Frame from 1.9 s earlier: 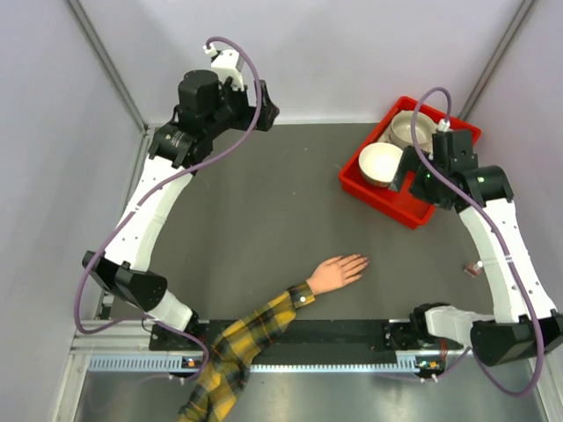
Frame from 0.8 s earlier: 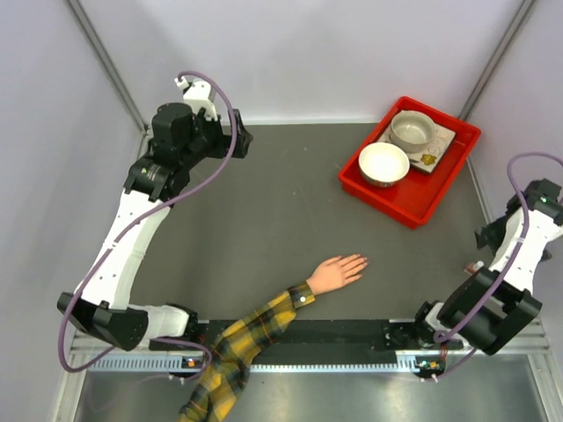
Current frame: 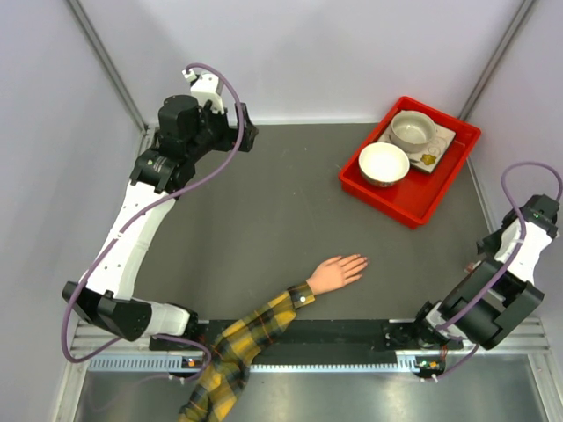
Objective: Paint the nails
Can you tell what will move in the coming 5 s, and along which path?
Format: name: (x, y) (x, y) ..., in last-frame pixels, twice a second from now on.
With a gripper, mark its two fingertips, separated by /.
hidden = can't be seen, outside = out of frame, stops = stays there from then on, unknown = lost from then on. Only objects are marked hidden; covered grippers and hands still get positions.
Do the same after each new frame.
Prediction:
nail polish bottle with white cap: (474, 269) (474, 269) (474, 269) (467, 245) (406, 199) (369, 183) (355, 191) (351, 196) (352, 203) stops
robot's left gripper: (223, 124)/(256, 129) (223, 124)/(256, 129) (224, 123)/(257, 128) (231, 126)/(263, 131) (299, 164)/(316, 179) (321, 191)/(330, 216) (332, 188)/(339, 212) (344, 196)/(350, 219) (349, 193)/(356, 212) (352, 197)/(357, 215) (354, 200)/(359, 216)
robot's right gripper: (482, 255)/(488, 264) (480, 259)/(485, 265) (478, 263)/(481, 267) (471, 256)/(473, 258) (423, 190)/(425, 192) (374, 186)/(376, 187) (364, 182)/(367, 182) (360, 189)/(363, 190) (360, 200)/(363, 201) stops

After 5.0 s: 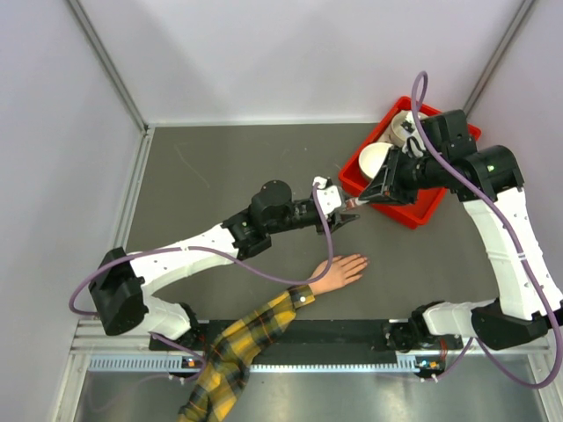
nail polish bottle with white cap: (355, 203) (357, 204) (359, 206) (354, 205) (343, 199) (328, 187) (323, 183) (323, 190) (327, 200) (318, 177) (315, 166)
robot's left gripper: (354, 200)/(359, 216) (356, 199)/(360, 212) (359, 202)/(362, 212) (362, 203)/(364, 212) (336, 204)/(338, 212) (326, 188)/(330, 195) (324, 186)/(328, 192) (322, 190)/(327, 196) (333, 211)/(334, 219) (315, 172)/(320, 179) (316, 170)/(321, 177)
robot's right gripper: (361, 197)/(364, 199) (363, 200)/(365, 201) (364, 200)/(367, 201) (366, 199)/(370, 201) (353, 199)/(370, 200) (329, 186)/(345, 190) (321, 176)/(329, 178) (320, 179)/(324, 179) (328, 200)/(329, 198) (325, 164)/(344, 161) (318, 166)/(332, 168)

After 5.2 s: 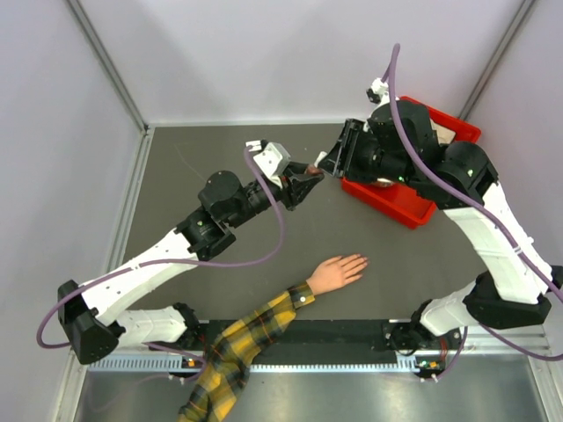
nail polish bottle with white cap: (316, 165) (323, 176) (328, 186) (323, 177) (317, 159) (318, 162) (324, 175) (325, 178) (316, 159) (316, 160) (321, 172)
robot's left gripper: (317, 168)/(323, 174) (320, 170)/(326, 177) (336, 200)/(336, 208) (327, 176)/(330, 184) (319, 159)/(325, 166) (321, 163)/(327, 169) (324, 174)/(329, 181) (329, 202)/(328, 211) (316, 156)/(321, 164) (316, 155)/(322, 162) (319, 161)/(325, 167)
robot's right gripper: (320, 165)/(331, 167) (318, 163)/(322, 163) (330, 193)/(330, 192) (320, 173)/(336, 160) (315, 156)/(328, 157) (316, 155)/(325, 156) (320, 167)/(321, 167) (321, 204)/(323, 193) (321, 149)/(338, 145) (314, 155)/(323, 155) (318, 152)/(321, 152)

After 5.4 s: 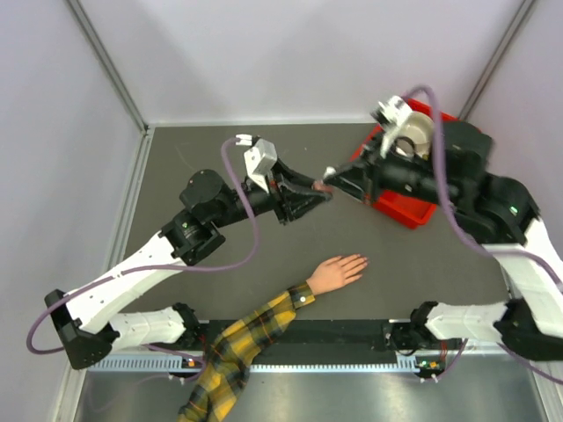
nail polish bottle with white cap: (325, 181) (326, 184) (321, 166) (320, 165) (331, 192) (322, 173) (317, 158) (317, 160) (319, 167) (319, 171) (326, 192)
robot's left gripper: (329, 186)/(332, 194) (330, 188)/(332, 197) (323, 166)/(328, 174) (322, 165)/(328, 173) (331, 188)/(335, 196) (326, 179)/(329, 188) (319, 160)/(325, 166) (319, 165)/(325, 171) (320, 171)/(326, 177) (321, 173)/(327, 180) (325, 188)/(329, 195)
robot's right gripper: (325, 179)/(325, 178) (323, 189)/(331, 172) (321, 151)/(327, 150) (323, 157)/(326, 157) (330, 187)/(330, 186) (325, 200)/(330, 176) (317, 150)/(326, 149) (314, 158)/(323, 157) (318, 158)/(325, 157) (317, 160)/(324, 160) (321, 179)/(322, 177)

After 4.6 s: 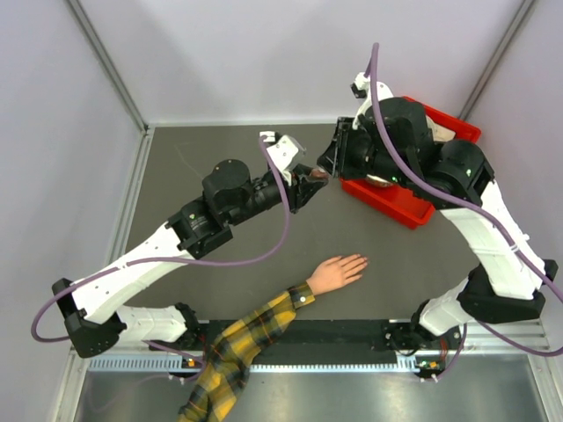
nail polish bottle with white cap: (319, 171) (327, 195) (323, 186) (323, 169) (322, 164) (322, 164) (327, 185) (322, 179) (321, 167) (323, 169) (328, 177)
robot's left gripper: (321, 173)/(327, 180) (327, 197)/(331, 205) (331, 210)/(333, 219) (324, 171)/(329, 179) (322, 168)/(328, 175) (323, 168)/(328, 175) (328, 191)/(332, 199) (324, 182)/(328, 189) (322, 170)/(327, 176) (323, 169)/(329, 176) (330, 182)/(334, 190)
robot's right gripper: (318, 160)/(323, 160) (324, 190)/(325, 188) (325, 215)/(327, 193) (331, 147)/(346, 144) (323, 154)/(336, 153) (322, 159)/(324, 158) (325, 187)/(326, 184) (322, 186)/(327, 165) (319, 152)/(329, 150) (320, 159)/(326, 158) (329, 176)/(330, 175)

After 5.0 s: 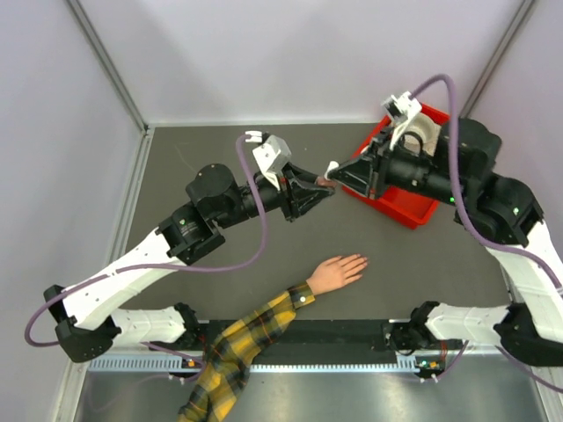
nail polish bottle with white cap: (328, 177) (330, 179) (331, 176) (331, 171) (330, 166) (326, 164) (323, 167) (325, 169) (329, 173) (331, 214) (327, 175)
robot's left gripper: (328, 180)/(333, 187) (334, 199)/(336, 208) (334, 173)/(339, 180) (332, 171)/(338, 177) (332, 170)/(337, 177) (328, 170)/(333, 177) (324, 172)/(329, 179) (326, 170)/(331, 177) (329, 176)/(334, 183) (335, 222)/(335, 231) (323, 168)/(328, 175)
robot's right gripper: (329, 173)/(329, 173) (330, 208)/(331, 188) (326, 160)/(343, 150) (331, 158)/(346, 154) (329, 159)/(338, 158) (338, 166)/(338, 166) (328, 149)/(340, 144) (319, 163)/(331, 160) (328, 164)/(329, 164) (329, 214)/(328, 212) (326, 157)/(340, 146)

